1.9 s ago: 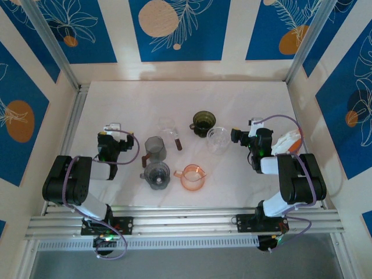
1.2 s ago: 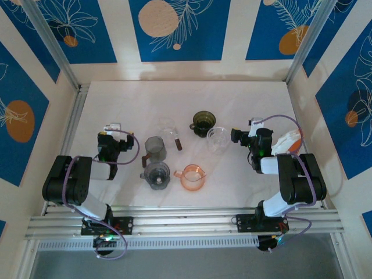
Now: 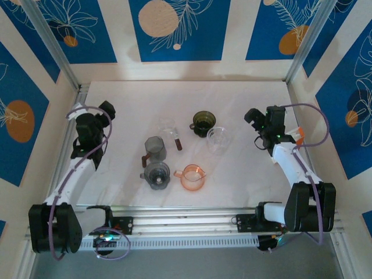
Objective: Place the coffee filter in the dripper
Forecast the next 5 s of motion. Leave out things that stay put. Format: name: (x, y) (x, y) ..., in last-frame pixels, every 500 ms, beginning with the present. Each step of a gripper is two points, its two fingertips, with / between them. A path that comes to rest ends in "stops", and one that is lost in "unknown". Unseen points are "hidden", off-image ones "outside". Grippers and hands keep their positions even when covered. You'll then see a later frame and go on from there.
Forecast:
clear plastic dripper: (219, 140) (219, 140) (219, 140) (219, 140) (219, 139) (208, 151) (194, 167) stops
robot's left gripper: (90, 117)/(106, 104) (127, 122)/(139, 113) (135, 141)/(148, 134) (136, 142)/(148, 135) (135, 143)/(147, 136) (134, 141)/(147, 135) (134, 141)/(147, 135) (134, 141)/(147, 135) (134, 141)/(147, 135) (135, 141)/(147, 136) (158, 150)/(168, 149)
robot's right gripper: (251, 114)/(266, 127) (212, 135)/(232, 139) (226, 139)/(238, 145) (227, 140)/(232, 143) (230, 140)/(230, 140) (217, 152)/(218, 152) (205, 163)/(206, 163) (204, 161)/(205, 161) (204, 162)/(205, 162) (205, 158)/(219, 160) (215, 154)/(228, 156)

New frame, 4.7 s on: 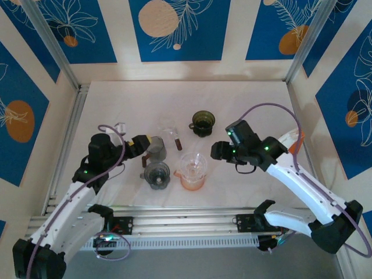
robot's left gripper: (140, 143)/(150, 138) (164, 147)/(173, 149) (171, 151)/(180, 154) (173, 153)/(181, 156) (167, 152)/(180, 155) (163, 150)/(179, 155) (151, 142)/(171, 147) (148, 147)/(167, 153) (146, 155)/(164, 160) (148, 155)/(166, 160) (149, 156)/(167, 161)
robot's right gripper: (214, 152)/(228, 155) (216, 154)/(224, 155) (216, 155)/(222, 156) (212, 158)/(219, 159) (210, 160)/(217, 160) (211, 162)/(219, 162) (231, 146)/(245, 150) (278, 140)/(287, 149) (287, 141)/(294, 149) (288, 144)/(294, 149) (287, 148)/(289, 150)

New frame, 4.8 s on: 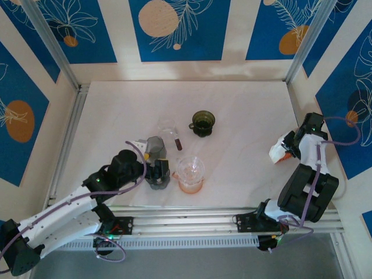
orange and white filter pack: (287, 146) (274, 137) (262, 128) (245, 123) (236, 121) stops
robot's right gripper: (286, 147)/(291, 150) (287, 147)/(288, 148) (276, 137)/(276, 137) (251, 125)/(251, 125) (243, 122)/(243, 121) (239, 121)/(246, 120) (242, 119)/(251, 119) (233, 120)/(237, 121) (231, 120)/(234, 120) (231, 117)/(234, 118) (231, 116)/(234, 117)

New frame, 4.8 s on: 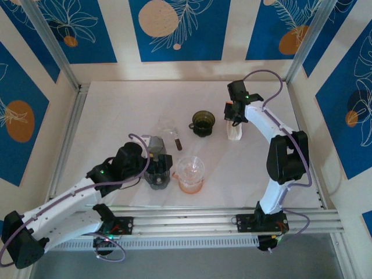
white paper coffee filter: hidden hidden hidden (233, 124) (233, 124) (232, 127) (213, 154) (199, 168) (194, 167) (192, 168) (186, 170)
robot's left gripper: (153, 155)/(170, 157) (153, 156)/(171, 158) (153, 156)/(171, 158) (153, 156)/(171, 158) (154, 156)/(172, 158) (153, 154)/(171, 157) (144, 156)/(162, 160) (144, 158)/(162, 161) (148, 159)/(166, 162) (151, 159)/(168, 162) (153, 160)/(169, 162)
robot's right gripper: (231, 116)/(234, 117) (232, 118)/(234, 118) (232, 117)/(232, 117) (235, 113)/(235, 113) (237, 114)/(237, 114) (233, 120)/(233, 120) (212, 151)/(212, 151) (203, 163)/(203, 163) (194, 157)/(194, 157) (183, 157)/(184, 157) (180, 151)/(191, 148)

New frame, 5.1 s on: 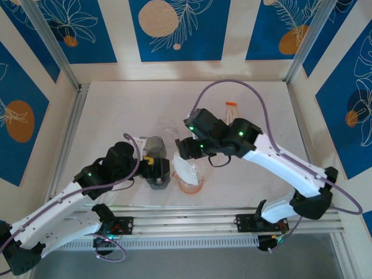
robot's left gripper: (153, 160)/(169, 162) (153, 160)/(170, 162) (156, 161)/(172, 163) (163, 157)/(178, 160) (166, 158)/(180, 160) (168, 162)/(179, 165) (168, 165)/(179, 168) stops
robot's right gripper: (183, 150)/(194, 147) (185, 164)/(195, 159) (191, 162)/(192, 162) (198, 160)/(198, 160) (198, 162)/(198, 162) (197, 163)/(198, 162) (193, 161)/(203, 157) (191, 166)/(206, 161) (191, 170)/(205, 165) stops

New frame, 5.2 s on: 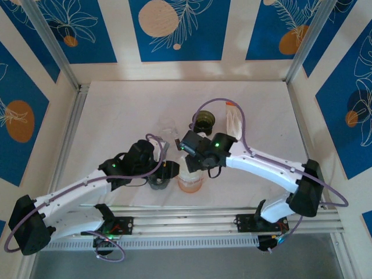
robot's left gripper: (169, 166)/(179, 169) (168, 160)/(181, 163) (161, 158)/(175, 161) (166, 162)/(178, 164) (167, 163)/(179, 165) (168, 162)/(180, 165) (169, 164)/(181, 166) (171, 166)/(181, 168) (171, 166)/(181, 168) (171, 166)/(182, 168) (170, 165)/(184, 167)
robot's right gripper: (193, 164)/(208, 160) (209, 155)/(225, 153) (219, 169)/(234, 168) (199, 163)/(211, 159) (191, 165)/(205, 159) (191, 169)/(202, 164) (192, 172)/(202, 167) (192, 172)/(202, 167) (192, 170)/(203, 165) (196, 160)/(209, 156) (208, 158)/(222, 155)

